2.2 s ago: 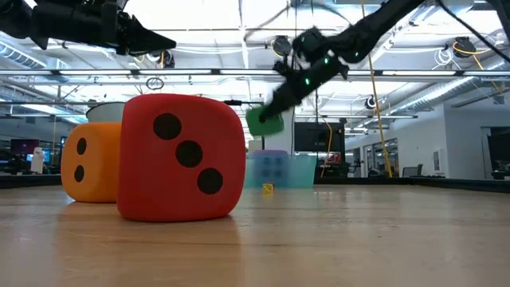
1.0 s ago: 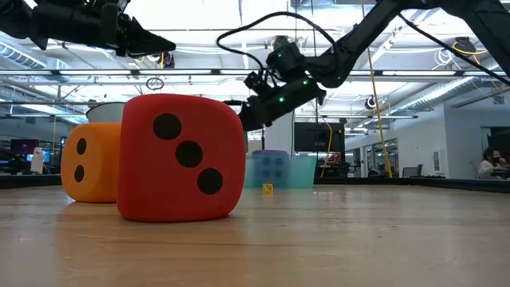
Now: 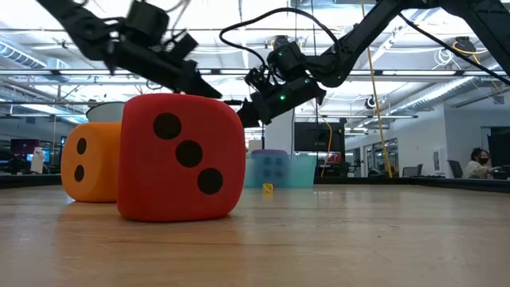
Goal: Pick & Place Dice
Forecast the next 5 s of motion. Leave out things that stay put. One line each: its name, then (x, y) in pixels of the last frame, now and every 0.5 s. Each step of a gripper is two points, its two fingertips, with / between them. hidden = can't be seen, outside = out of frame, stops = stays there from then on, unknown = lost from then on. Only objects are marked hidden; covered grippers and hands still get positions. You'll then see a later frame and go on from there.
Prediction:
robot's left gripper: (223, 98)/(223, 98) (227, 127)/(227, 127) (218, 125)/(218, 125) (182, 150)/(182, 150) (179, 161)/(179, 161) (182, 158)/(182, 158) (184, 157)/(184, 157) (185, 155)/(185, 155) (195, 138)/(195, 138) (172, 123)/(172, 123) (167, 113)/(162, 115)
robot's right gripper: (228, 127)/(233, 128) (226, 124)/(232, 124) (244, 106)/(250, 109) (304, 126)/(305, 126) (331, 150)/(331, 150) (323, 163)/(323, 163) (310, 160)/(310, 160) (320, 162)/(320, 162) (309, 127)/(309, 127) (319, 131)/(319, 131) (322, 136)/(322, 136)

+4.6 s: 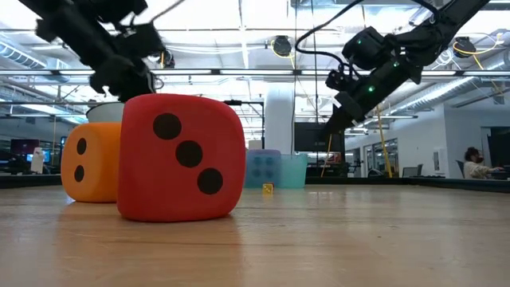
robot's left gripper: (170, 116)/(169, 116) (168, 110)/(161, 111) (192, 114)/(167, 115) (192, 138)/(165, 135) (195, 157)/(164, 153) (198, 154)/(165, 149) (218, 104)/(204, 106) (223, 103)/(223, 110) (222, 133)/(221, 139) (228, 125)/(227, 131) (226, 129)/(225, 135)

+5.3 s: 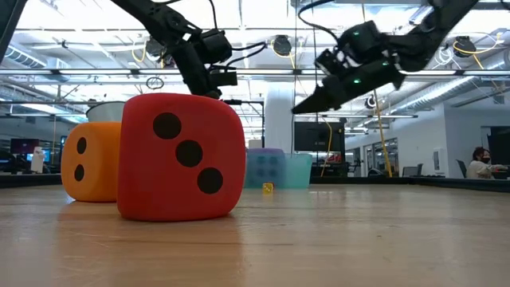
purple foam die: (265, 167) (266, 167) (267, 167) (276, 167) stops
robot's left gripper: (226, 129)/(225, 135) (228, 129)/(226, 134) (235, 126)/(230, 133) (232, 127)/(229, 133) (234, 126)/(231, 132) (229, 122)/(225, 129) (212, 83)/(207, 80) (197, 57)/(195, 55) (180, 53)/(180, 53) (178, 41)/(176, 39) (169, 45)/(161, 35)
robot's right gripper: (291, 110)/(291, 110) (248, 119)/(248, 119) (243, 135)/(243, 135) (242, 126)/(242, 126) (235, 118)/(235, 118) (241, 115)/(241, 115) (290, 80)/(290, 80) (312, 79)/(312, 79) (310, 91)/(310, 91) (309, 87)/(309, 87) (308, 86)/(308, 86)

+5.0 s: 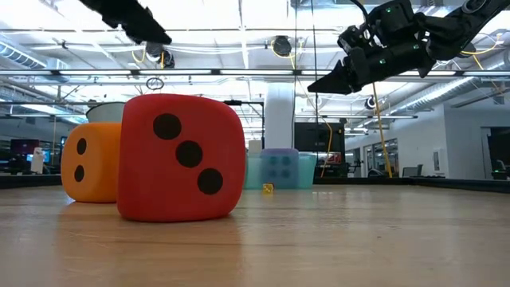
orange foam die: (102, 163) (102, 163) (102, 163) (102, 163) (102, 163) (103, 162) (108, 162) (112, 161) (114, 162) (120, 162) (173, 119)
robot's left gripper: (169, 45)/(161, 35) (169, 82)/(139, 60) (156, 94)/(105, 73) (142, 135)/(87, 124) (141, 134)/(85, 121) (143, 124)/(83, 113) (139, 142)/(75, 138) (143, 151)/(81, 144) (148, 156)/(90, 151) (148, 166)/(89, 161) (182, 112)/(142, 116)

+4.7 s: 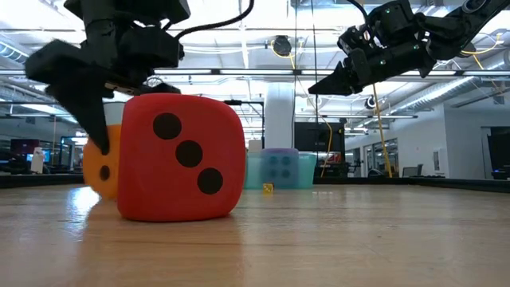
orange foam die: (123, 162) (207, 90) (250, 78) (252, 134) (248, 137) (246, 137) (247, 146) (248, 148) (251, 150) (252, 150) (254, 154)
purple foam die: (280, 167) (280, 167) (280, 167) (280, 167) (280, 167) (281, 167) (283, 167) (284, 167) (286, 167) (287, 167) (292, 167)
small red die: hidden hidden hidden hidden hidden hidden hidden hidden (271, 187) (272, 187) (281, 188)
robot's left gripper: (156, 147)/(101, 144) (213, 78)/(198, 87) (247, 77)/(252, 74) (247, 131)/(253, 132) (240, 137)/(246, 139) (245, 129)/(249, 131) (246, 145)/(248, 148) (247, 144)/(249, 147) (255, 141)/(255, 145) (259, 132)/(258, 136) (262, 124)/(263, 127)
robot's right gripper: (309, 88)/(309, 88) (309, 88)/(309, 88) (310, 90)/(310, 90) (310, 92)/(310, 92) (309, 90)/(309, 90) (309, 90)/(309, 90) (300, 97)/(300, 97) (262, 113)/(262, 113) (257, 135)/(257, 135) (259, 138)/(259, 138) (260, 141)/(260, 141)

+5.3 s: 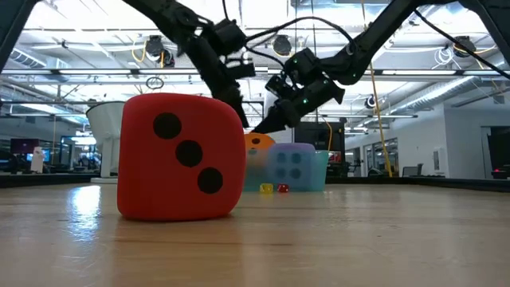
orange foam die: (254, 154) (254, 154) (254, 154) (254, 154) (253, 157) (253, 159) (252, 165) stops
robot's left gripper: (247, 120)/(247, 127) (218, 104)/(219, 103) (192, 118)/(192, 118) (173, 147)/(173, 147) (165, 161)/(165, 161) (178, 158)/(178, 158) (180, 156)/(180, 156) (180, 156)/(180, 156) (178, 157)/(178, 157) (181, 154)/(181, 154) (192, 165)/(192, 165)
robot's right gripper: (255, 133)/(255, 133) (261, 119)/(261, 119) (262, 121)/(262, 121) (263, 126)/(263, 126) (263, 129)/(263, 129) (253, 134)/(253, 134) (248, 146)/(248, 146) (258, 123)/(258, 123) (286, 145)/(286, 145) (284, 153)/(284, 153) (276, 156)/(276, 156)

